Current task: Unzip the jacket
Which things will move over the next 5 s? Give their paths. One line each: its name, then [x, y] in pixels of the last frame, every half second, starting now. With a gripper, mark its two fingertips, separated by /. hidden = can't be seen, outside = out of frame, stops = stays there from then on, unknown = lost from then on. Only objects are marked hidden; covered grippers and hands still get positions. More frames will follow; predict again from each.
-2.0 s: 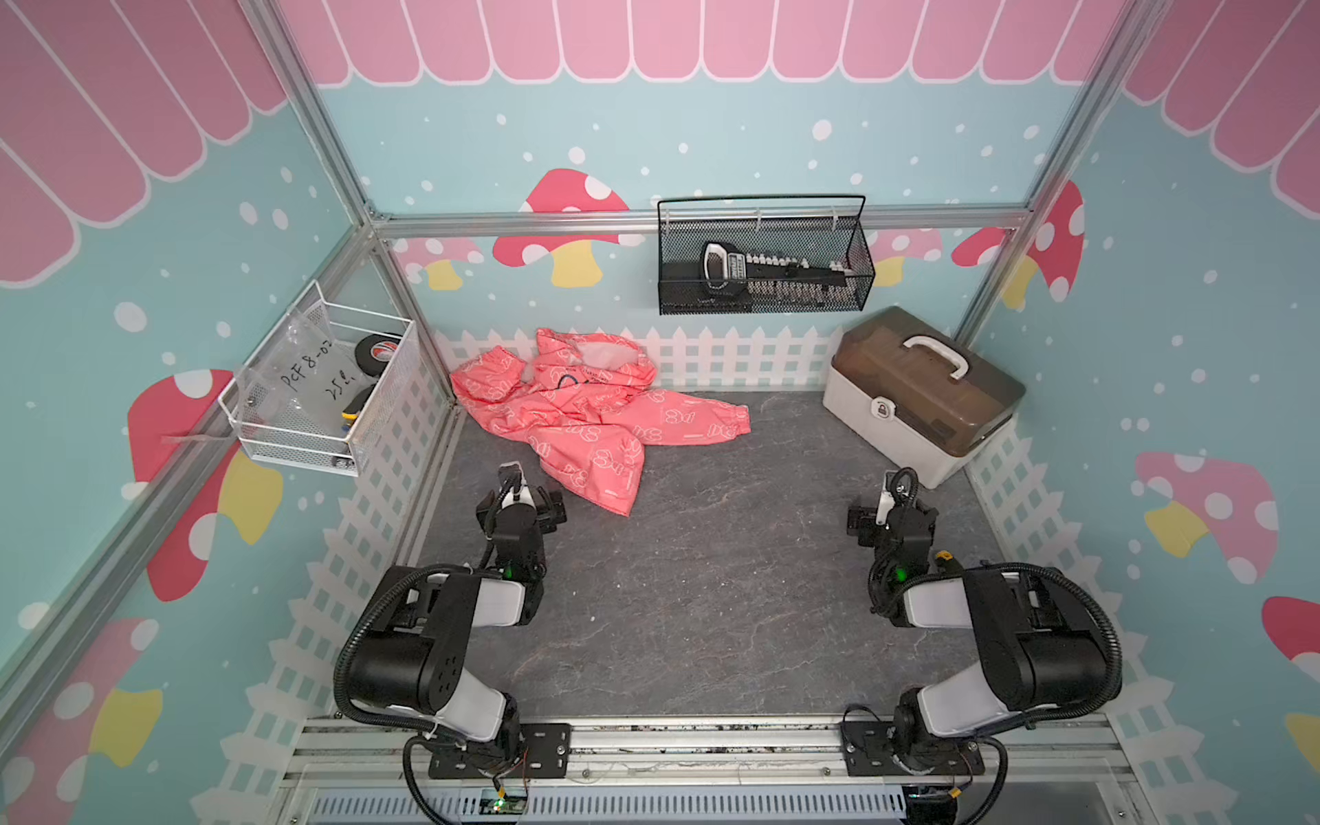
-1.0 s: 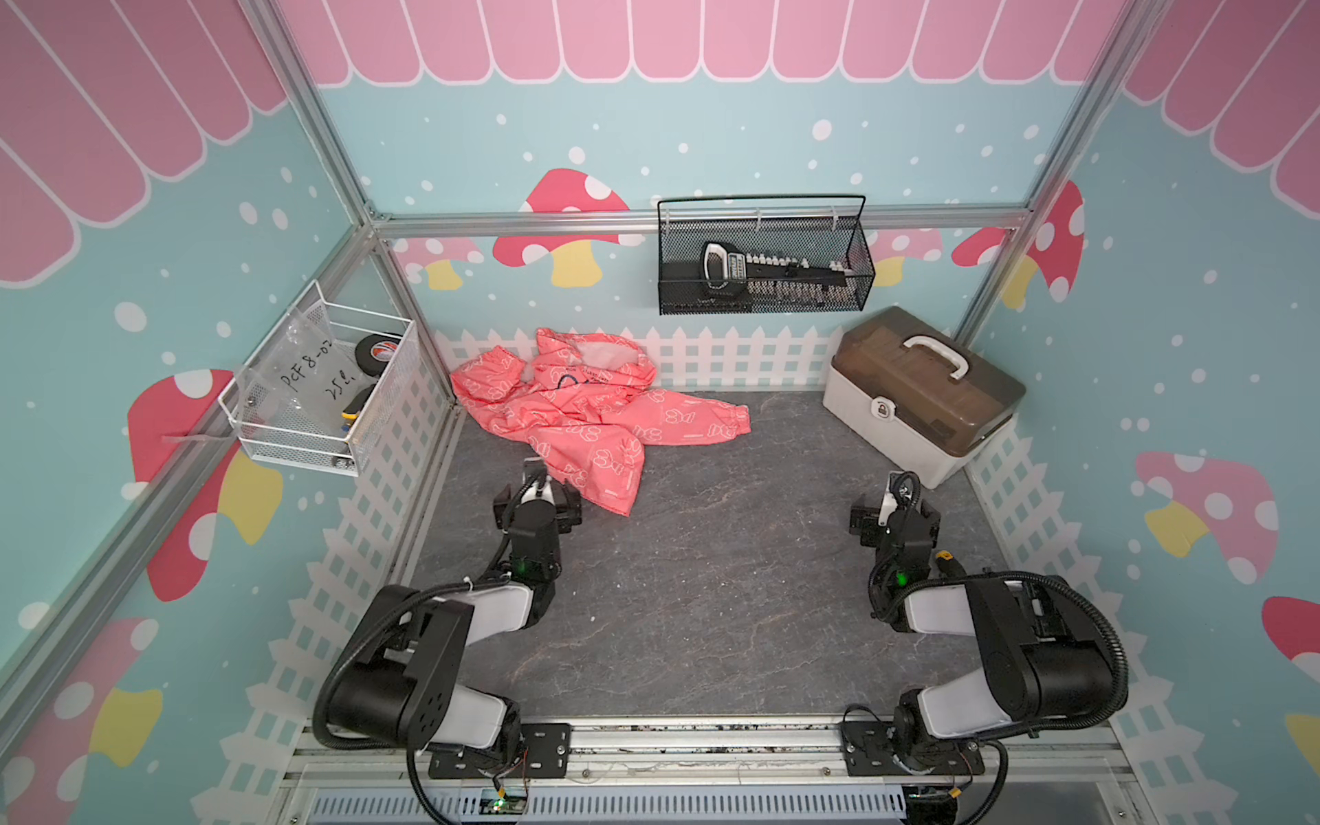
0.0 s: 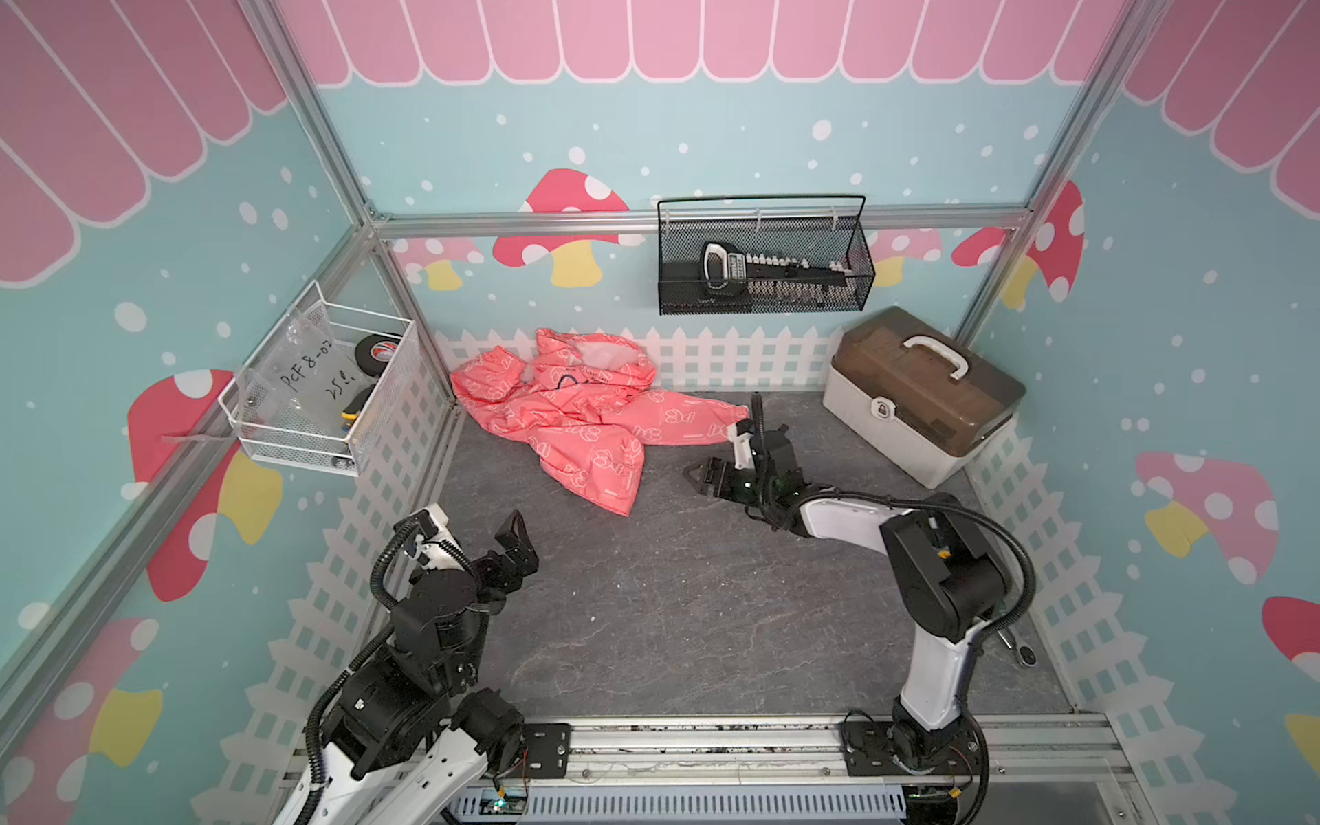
pink hooded jacket: [586, 410] [587, 412] [588, 415] [660, 443] [701, 493] [698, 499] stops
robot's left gripper: [462, 538]/[520, 514] [481, 556]/[538, 536] [477, 568]/[533, 544] [511, 538]/[570, 519] [532, 562]/[586, 546] [553, 551]/[605, 537] [610, 502]/[658, 494] [588, 555]/[637, 542] [564, 607]/[609, 581] [560, 601]/[590, 571] [572, 571]/[588, 548]
robot's right gripper: [685, 470]/[716, 478] [619, 480]/[644, 489] [634, 498]/[635, 499] [743, 535]/[744, 535] [836, 595]/[837, 595] [838, 565]/[880, 574] [806, 568]/[861, 571] [823, 599]/[878, 610] [814, 601]/[849, 610] [808, 602]/[857, 617] [808, 597]/[816, 599]

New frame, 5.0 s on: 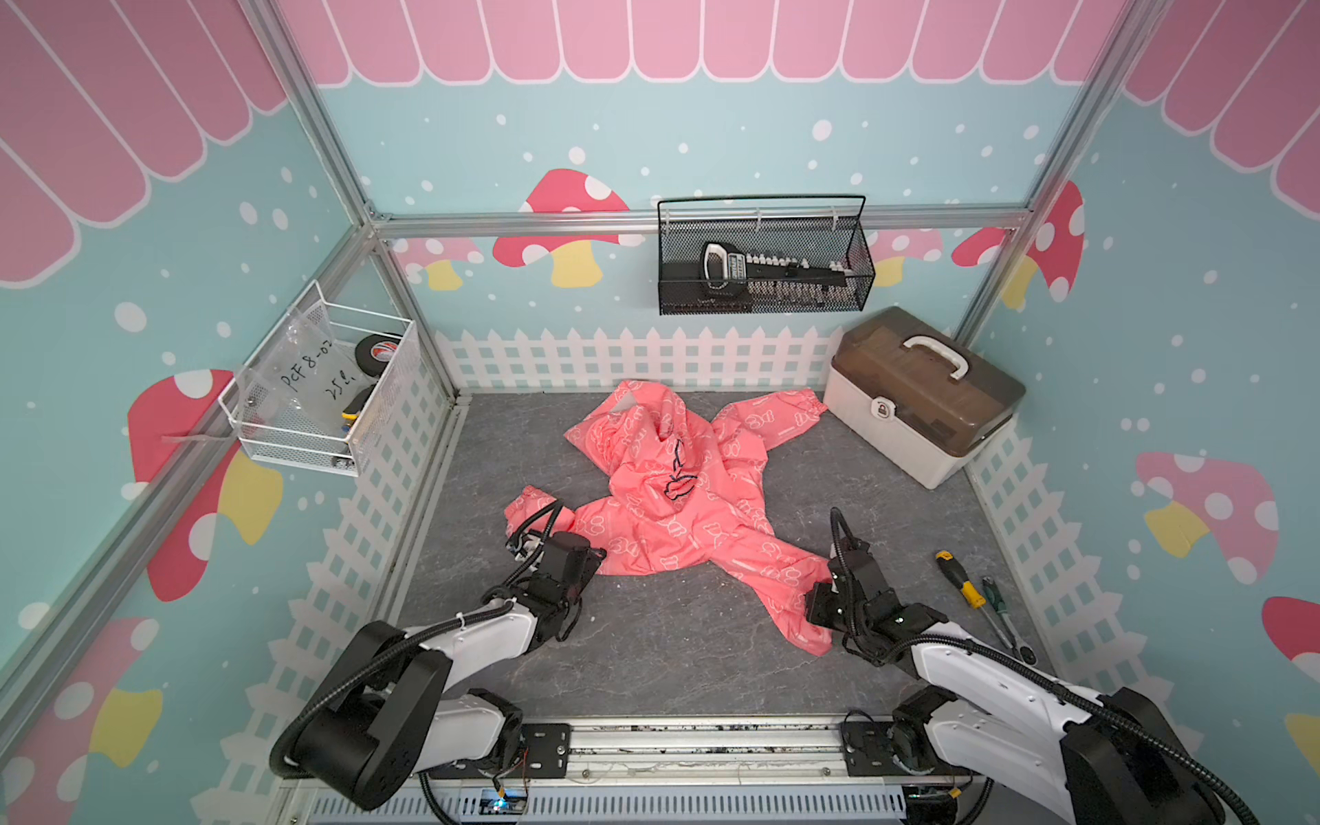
pink hooded jacket: [689, 497] [689, 470] [716, 471] [766, 518] [780, 553] [712, 566] [685, 571] stops
robot's left gripper: [572, 571]/[588, 548] [593, 517]/[593, 516] [538, 446]/[539, 446] [566, 470]/[567, 470] [585, 459]/[585, 459] [552, 495]/[554, 494] [503, 470]/[553, 458] [512, 541]/[563, 522] stops
robot's right gripper: [808, 597]/[816, 599] [822, 475]/[824, 475] [871, 400]/[873, 399] [1032, 428]/[1035, 427] [972, 335]/[974, 334] [747, 402]/[767, 390] [798, 435]/[844, 426] [853, 565]/[895, 577] [865, 579]/[897, 597] [861, 540]/[862, 541] [751, 527]/[764, 521]

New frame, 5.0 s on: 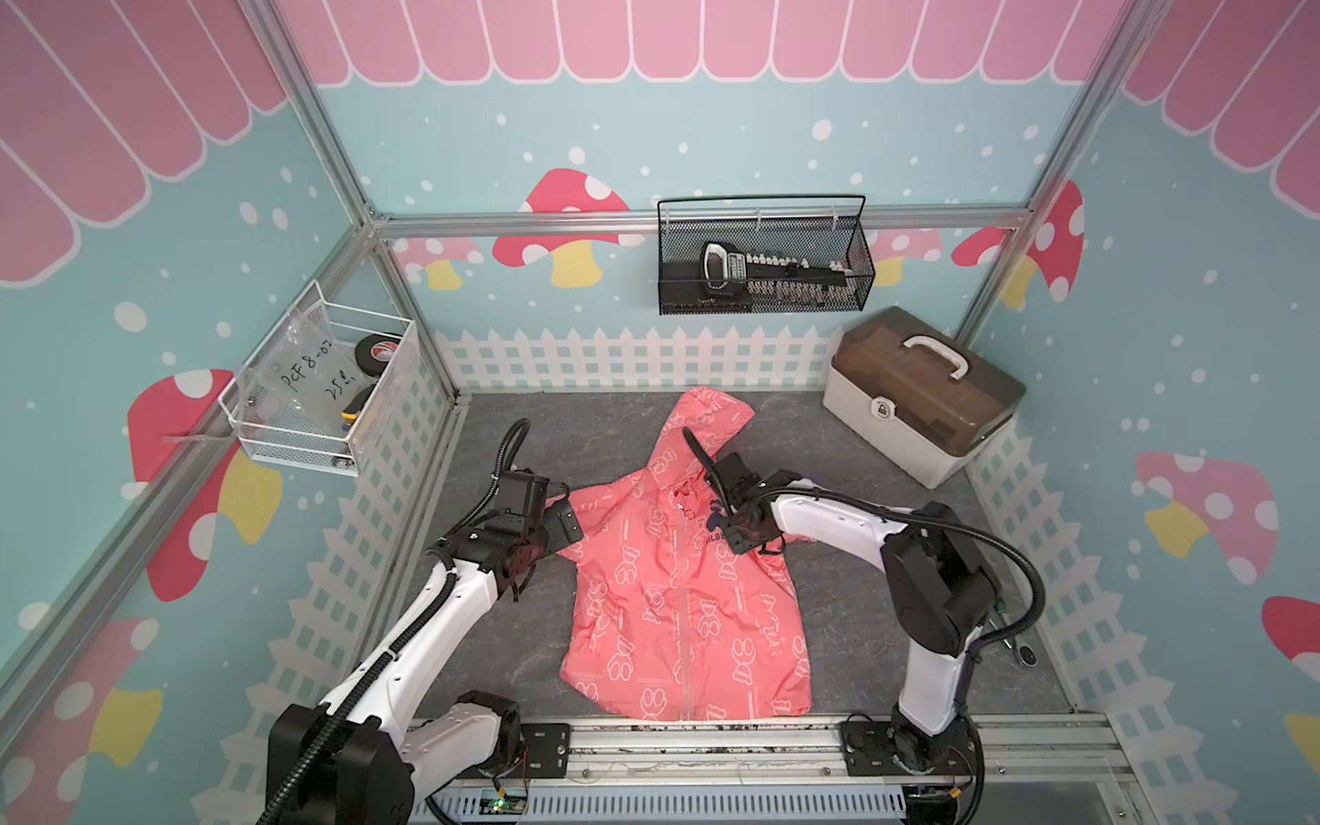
robot's left gripper: [521, 542]/[570, 520] [519, 543]/[569, 520] [521, 544]/[571, 522] [524, 546]/[573, 523] [525, 547]/[574, 525] [527, 547]/[576, 526] [524, 552]/[573, 530] [509, 557]/[561, 538] [517, 570]/[557, 551] [482, 522]/[500, 505] [455, 498]/[489, 470]
robot's right gripper: [742, 537]/[761, 528] [770, 510]/[809, 510] [801, 527]/[830, 553] [794, 504]/[801, 523] [810, 517]/[810, 518] [910, 517]/[911, 518] [932, 510]/[969, 530] [809, 504]/[845, 512] [795, 522]/[821, 528] stops

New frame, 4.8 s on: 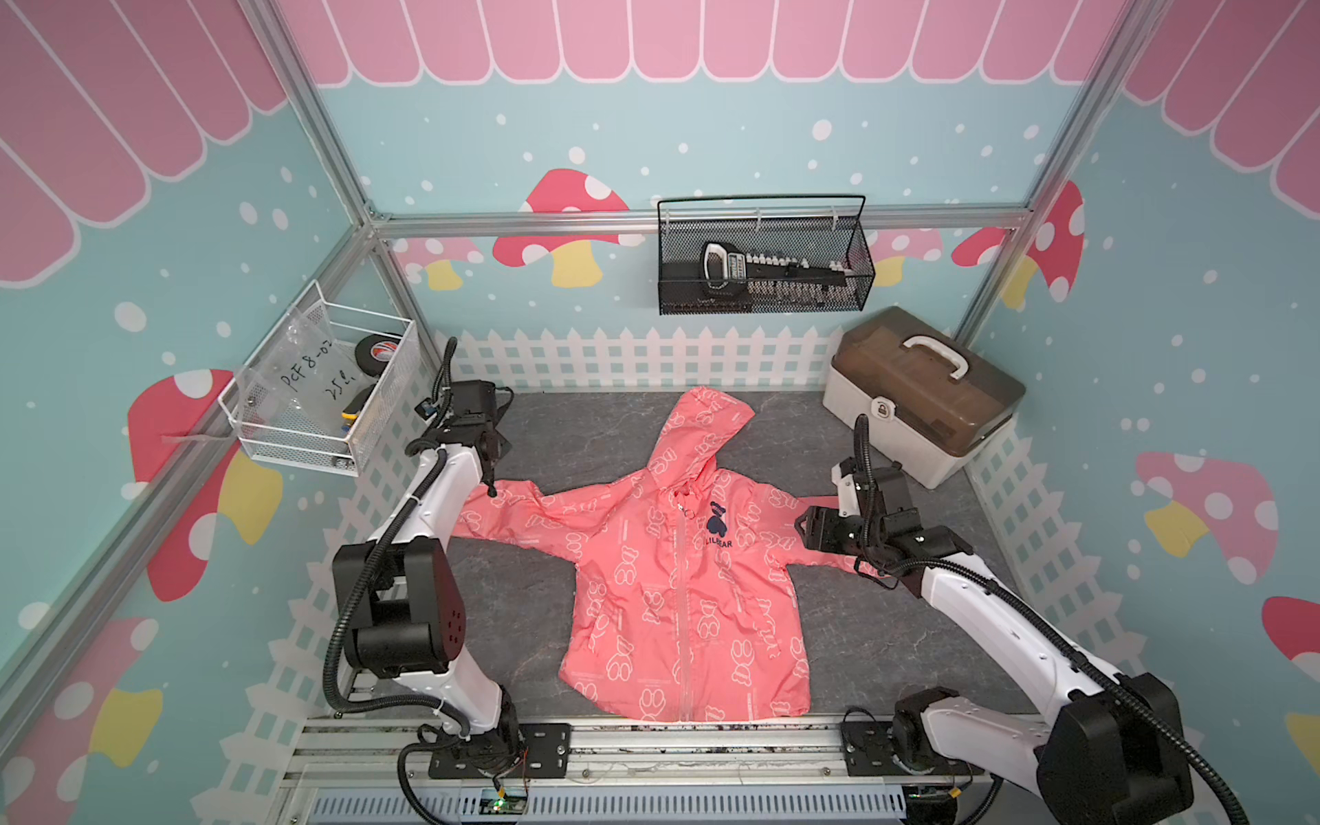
pink hooded jacket: [689, 563] [689, 563] [688, 563] [687, 563] [687, 563] [687, 563] [687, 563] [687, 563] [689, 561] [689, 533] [690, 529]
robot's left gripper: [460, 468]/[485, 446] [493, 528]/[522, 507] [584, 503]/[592, 499] [568, 507]/[568, 506] [557, 485]/[571, 477] [567, 574]/[595, 562] [551, 654]/[588, 641] [551, 676]/[588, 661] [593, 662]/[595, 661] [602, 601]/[609, 599] [573, 559]/[607, 541]
robot's right gripper: [797, 523]/[830, 528] [791, 529]/[812, 532] [776, 532]/[780, 534] [812, 522]/[816, 524] [804, 509]/[830, 515] [795, 561]/[830, 566] [788, 636]/[825, 639] [786, 662]/[823, 663] [795, 654]/[798, 654] [790, 579]/[791, 579] [791, 531]/[811, 536]

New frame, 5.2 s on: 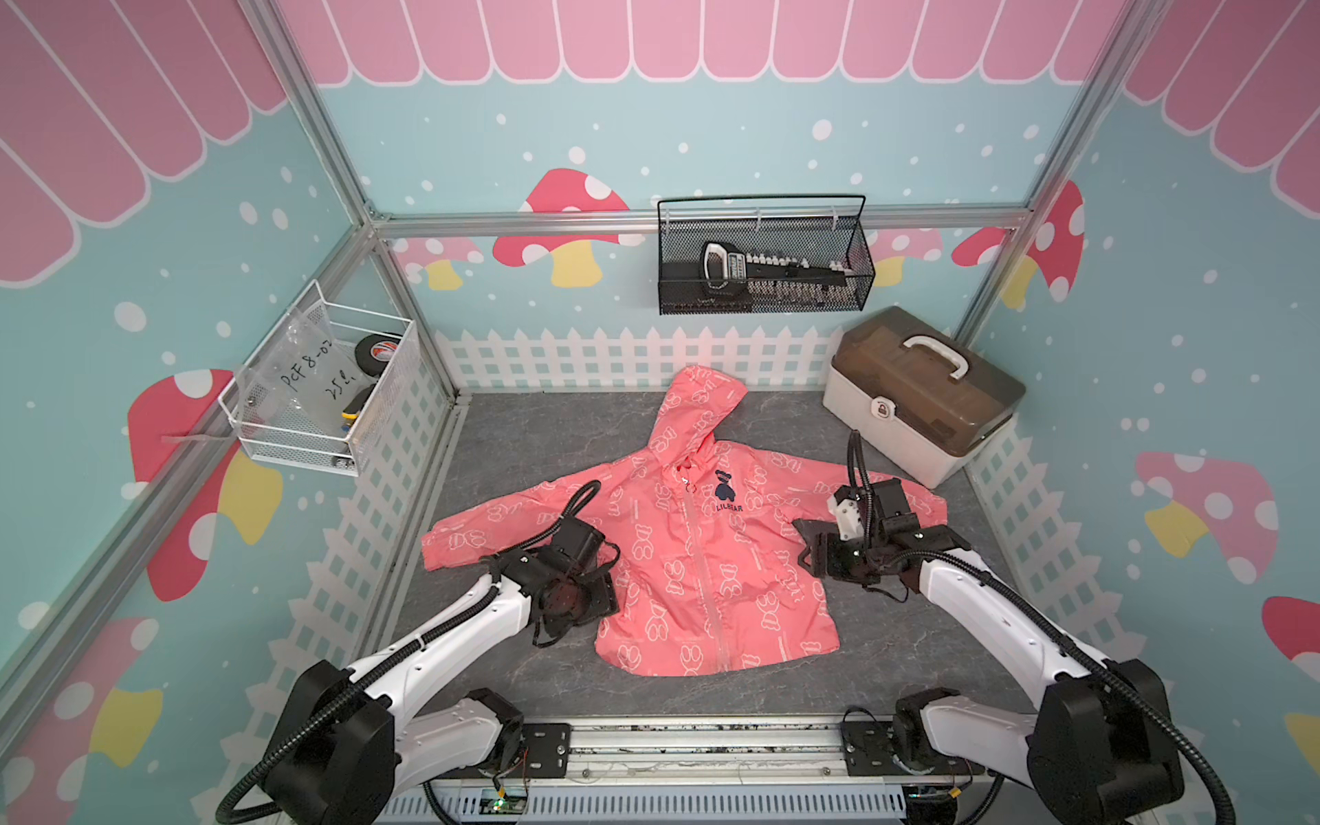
robot's left gripper: [578, 618]/[615, 604] [576, 662]/[614, 643] [603, 650]/[630, 639] [649, 616]/[650, 616] [659, 602]/[659, 602] [634, 616]/[635, 616] [632, 620]/[632, 620] [602, 639]/[640, 611] [583, 648]/[609, 631] [614, 646]/[622, 629] [618, 640]/[623, 625]
robot's right gripper: [800, 561]/[828, 566] [806, 591]/[837, 597] [809, 596]/[837, 603] [759, 601]/[783, 583] [718, 612]/[740, 582] [676, 645]/[696, 599] [646, 641]/[663, 603] [646, 615]/[647, 613] [650, 597]/[651, 596] [644, 605]/[645, 603] [638, 614]/[639, 612]

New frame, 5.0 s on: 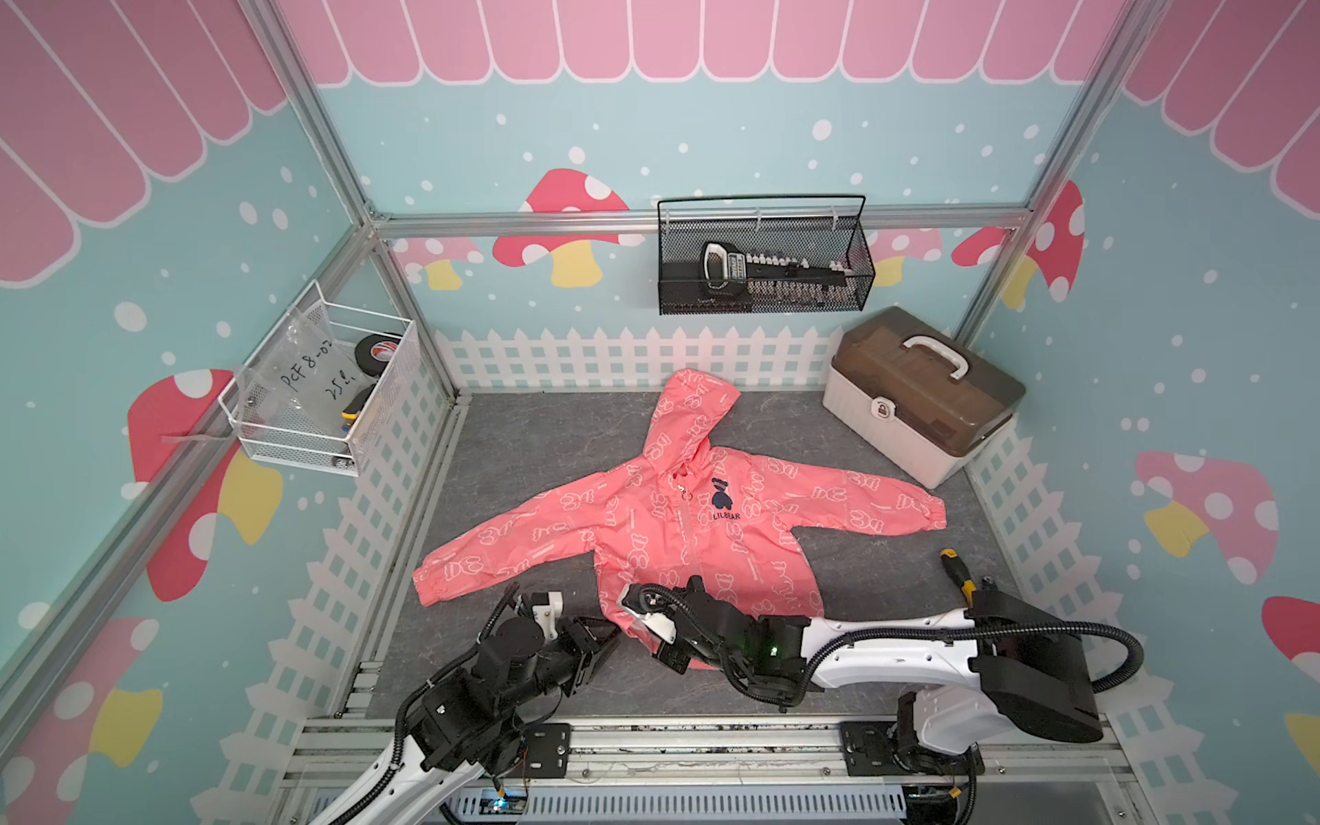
robot's left gripper: [618, 640]/[623, 626] [610, 640]/[616, 623] [599, 642]/[605, 625] [567, 621]/[579, 607] [570, 672]/[593, 654] [587, 672]/[608, 655] [591, 652]/[593, 650] [558, 614]/[591, 596] [634, 477]/[664, 465] [690, 447]/[717, 441] [676, 420]/[701, 416]
robot's right gripper: [638, 614]/[639, 613] [632, 616]/[632, 614] [634, 623]/[634, 622] [651, 637]/[669, 602] [796, 601]/[836, 601] [809, 632]/[832, 638] [816, 634]/[827, 637] [795, 556]/[825, 558] [793, 495]/[797, 496] [814, 528]/[815, 528] [822, 539]/[824, 540]

